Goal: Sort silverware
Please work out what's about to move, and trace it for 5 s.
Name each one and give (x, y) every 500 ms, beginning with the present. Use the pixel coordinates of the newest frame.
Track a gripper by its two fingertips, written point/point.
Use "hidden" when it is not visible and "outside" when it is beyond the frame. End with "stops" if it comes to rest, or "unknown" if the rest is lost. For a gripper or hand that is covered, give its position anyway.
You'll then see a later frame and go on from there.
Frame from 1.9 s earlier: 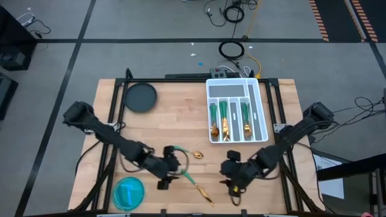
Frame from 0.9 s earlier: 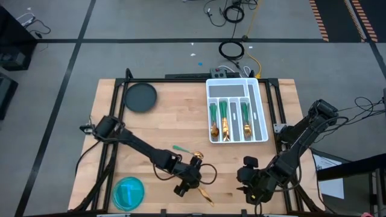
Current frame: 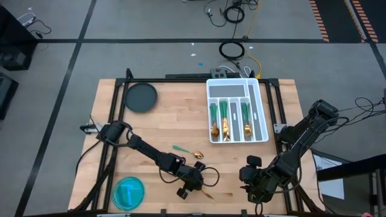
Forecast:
gold knife with green handle: (198, 186) (201, 183) (198, 165) (199, 165) (200, 164) (200, 164) (201, 164) (203, 163) (205, 159) (208, 156) (212, 138)
robot's left gripper: (199, 185)/(196, 189) (200, 182)/(200, 182) (202, 170)/(202, 170) (198, 163)/(201, 169) (193, 161)/(196, 168) (196, 162)/(200, 169) (194, 166)/(196, 169) (195, 168)/(196, 169) (195, 170)/(196, 171) (200, 163)/(201, 164) (207, 144)/(207, 145)
robot's right gripper: (241, 187)/(241, 178) (241, 188)/(241, 178) (238, 184)/(238, 175) (235, 178)/(236, 168) (238, 172)/(239, 162) (239, 171)/(241, 162) (241, 173)/(243, 164) (243, 174)/(245, 165) (243, 174)/(245, 165) (250, 173)/(253, 164) (254, 176)/(257, 168)

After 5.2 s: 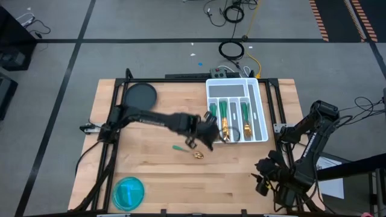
gold knife with green handle: (215, 128) (214, 112) (223, 115) (224, 119) (223, 123) (220, 127) (225, 129) stops
robot's left gripper: (208, 130)/(207, 131) (211, 109)/(210, 110) (223, 111)/(222, 111) (223, 115)/(222, 115) (221, 120)/(221, 121) (218, 123)/(217, 123) (222, 125)/(221, 125) (224, 126)/(224, 126) stops
robot's right gripper: (252, 174)/(255, 166) (246, 168)/(251, 161) (244, 164)/(249, 158) (243, 162)/(249, 156) (242, 147)/(249, 142) (234, 131)/(240, 129) (232, 126)/(234, 125) (226, 127)/(228, 126) (222, 132)/(223, 130) (222, 131)/(223, 130) (223, 133)/(223, 133)

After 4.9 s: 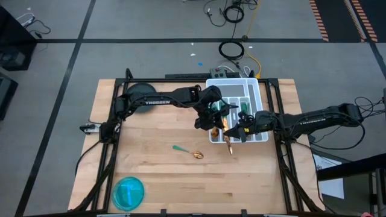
gold knife with green handle: (226, 132) (226, 131) (225, 130) (225, 127) (225, 125) (225, 125) (226, 123) (226, 121) (224, 112) (226, 108) (229, 106)
robot's left gripper: (223, 128)/(223, 128) (223, 128)/(222, 128) (228, 126)/(223, 128) (228, 118)/(224, 122) (227, 113)/(223, 117) (225, 108)/(220, 111) (226, 111)/(221, 113) (222, 103)/(218, 108) (191, 96)/(188, 103) (179, 97)/(178, 105) (179, 104)/(179, 112)
robot's right gripper: (223, 133)/(223, 133) (223, 133)/(223, 133) (223, 133)/(223, 133) (222, 129)/(222, 129) (222, 126)/(222, 126) (223, 126)/(223, 126) (225, 124)/(225, 124) (225, 124)/(225, 124) (225, 118)/(225, 118) (227, 109)/(227, 109) (229, 107)/(229, 107)

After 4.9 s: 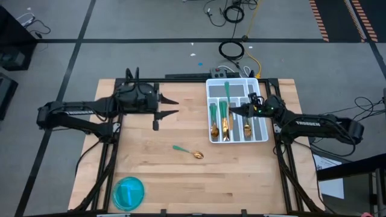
gold knife with green handle: (229, 105) (228, 108) (227, 110) (225, 112) (227, 114) (229, 115) (226, 116) (224, 118) stops
robot's left gripper: (179, 103)/(179, 111) (179, 109)/(179, 116) stops
robot's right gripper: (228, 108)/(228, 108) (227, 109)/(227, 109) (226, 111)/(226, 111) (223, 112)/(223, 112) (226, 115)/(226, 115) (228, 117)/(228, 117) (227, 120)/(227, 120) (224, 119)/(224, 119) (224, 121)/(224, 121) (224, 121)/(225, 121) (220, 120)/(222, 119)

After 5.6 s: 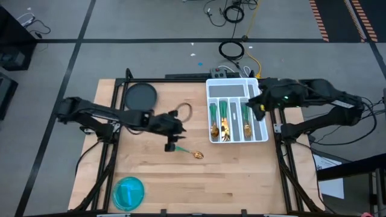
gold spoon with green handle: (189, 152) (189, 152) (189, 152) (189, 152) (188, 151) (197, 142) (202, 140) (204, 138) (205, 136) (206, 134) (207, 133)
robot's left gripper: (186, 131)/(186, 137) (190, 146)/(189, 152) (192, 149)/(191, 155) (194, 150)/(192, 156) (193, 153)/(193, 153) (203, 144)/(203, 145) (210, 139)/(210, 140) (207, 142)/(207, 143) (209, 136)/(209, 137) (210, 134)/(210, 134) (211, 133)/(211, 133)
robot's right gripper: (245, 103)/(248, 100) (251, 117)/(253, 114) (250, 123)/(253, 119) (251, 127)/(253, 123) (250, 132)/(252, 128) (243, 133)/(243, 130) (224, 142)/(223, 139) (223, 142)/(222, 139) (222, 144)/(222, 141) (234, 133)/(234, 128) (224, 135)/(225, 126)

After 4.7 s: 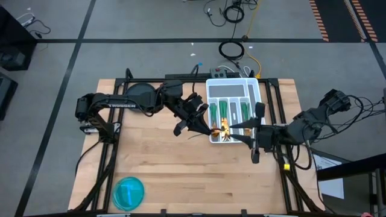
gold spoon with green handle: (207, 133) (207, 133) (207, 133) (208, 131) (214, 124) (234, 104) (230, 112) (216, 132) (214, 126) (213, 123) (213, 122)
robot's left gripper: (210, 133)/(210, 134) (211, 133)/(210, 134) (211, 133)/(210, 134) (210, 134)/(210, 135) (213, 128)/(210, 132) (208, 101)/(205, 106) (203, 98)/(201, 103) (192, 103)/(191, 109) (157, 112)/(155, 118) (138, 103)/(136, 110) (138, 102)/(136, 109)
robot's right gripper: (231, 133)/(232, 127) (222, 134)/(223, 125) (219, 130)/(219, 124) (214, 128)/(214, 128) (220, 120)/(220, 120) (243, 91)/(243, 91) (227, 105)/(227, 105) (219, 125)/(219, 125) (209, 122)/(209, 122) (213, 119)/(213, 119) (213, 119)/(213, 119)

